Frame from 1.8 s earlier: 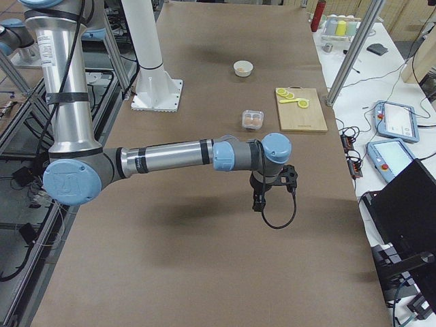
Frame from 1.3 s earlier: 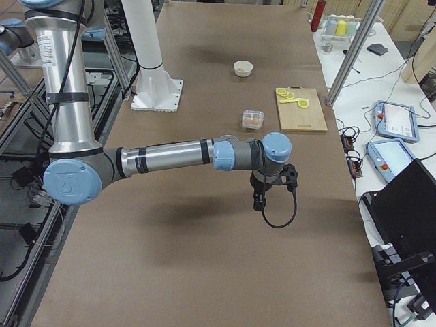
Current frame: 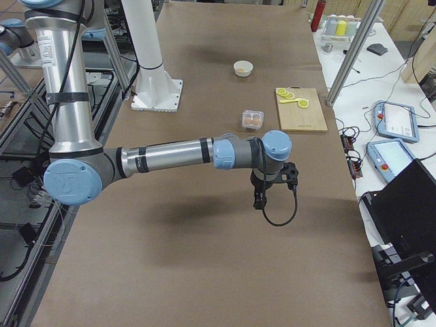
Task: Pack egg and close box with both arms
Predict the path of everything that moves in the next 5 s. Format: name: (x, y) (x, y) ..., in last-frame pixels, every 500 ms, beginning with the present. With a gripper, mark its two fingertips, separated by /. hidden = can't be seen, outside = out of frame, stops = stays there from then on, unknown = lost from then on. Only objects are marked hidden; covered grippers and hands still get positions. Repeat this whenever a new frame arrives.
robot's left gripper: outside outside outside/(249, 1) outside/(258, 2) (260, 11)/(260, 18) (249, 31)/(249, 37) (245, 47)/(244, 54) (243, 57)/(241, 64) (243, 61)/(242, 68) (242, 64)/(240, 71) (241, 66)/(238, 74)

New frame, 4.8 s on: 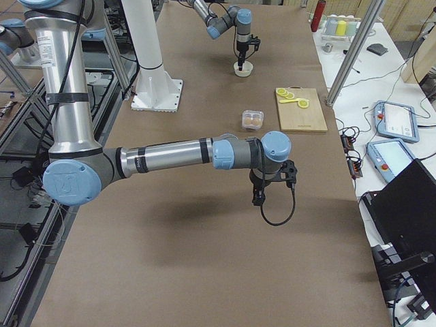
brown egg: (241, 69) (241, 69) (241, 69) (241, 69) (241, 69) (241, 69) (245, 72) (250, 76) (254, 80) (255, 92) (255, 104)
robot's left gripper: (241, 66)/(239, 73) (241, 68)/(238, 75) (240, 70)/(238, 77) (240, 70)/(238, 76) (240, 71)/(238, 76) (240, 71)/(239, 75) (243, 64)/(241, 68) (249, 65)/(248, 68) (254, 83)/(254, 85) (255, 100)/(256, 102) (256, 109)/(256, 112)
robot's right gripper: (254, 180)/(255, 202) (254, 180)/(255, 202) (254, 180)/(255, 202) (254, 180)/(255, 202) (254, 179)/(255, 201) (253, 177)/(255, 199) (253, 177)/(255, 199) (253, 178)/(254, 200) (253, 177)/(255, 199) (253, 173)/(254, 195) (253, 171)/(254, 192)

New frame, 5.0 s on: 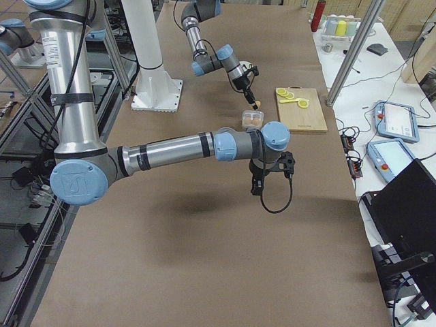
brown egg: (255, 104) (253, 107) (251, 109) (250, 112) (249, 114) hidden hidden hidden hidden hidden hidden
robot's left gripper: (256, 109)/(256, 111) (255, 112)/(255, 115) (252, 113)/(252, 116) (252, 112)/(251, 116) (252, 108)/(251, 113) (257, 98)/(256, 103) (257, 63)/(257, 69) (256, 43)/(256, 48) stops
robot's right gripper: (253, 171)/(254, 192) (254, 170)/(254, 191) (254, 169)/(254, 190) (254, 169)/(254, 190) (254, 167)/(254, 188) (259, 156)/(259, 176) (259, 133)/(259, 152) (254, 129)/(253, 142) (252, 136)/(252, 136) (253, 129)/(253, 129) (251, 124)/(251, 124)

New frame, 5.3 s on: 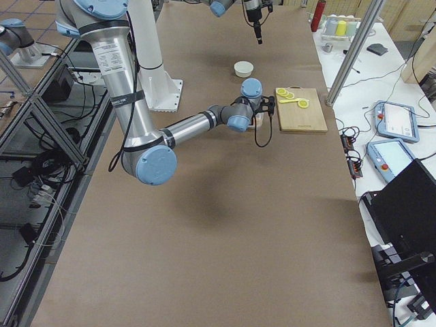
robot's left gripper: (259, 41)/(259, 47) (259, 40)/(259, 46) (260, 39)/(260, 45) (259, 34)/(259, 40) (261, 16)/(260, 23) outside/(260, 7) outside/(254, 1) outside/(250, 5) outside/(247, 4) outside outside
robot's right gripper: (251, 120)/(251, 120) (250, 112)/(250, 112) (249, 105)/(249, 105) (255, 95)/(255, 99) (263, 88)/(261, 105) (263, 132)/(267, 149) (247, 175)/(253, 195) (234, 187)/(237, 210) (232, 192)/(233, 216) (236, 197)/(237, 221) (238, 195)/(239, 219)

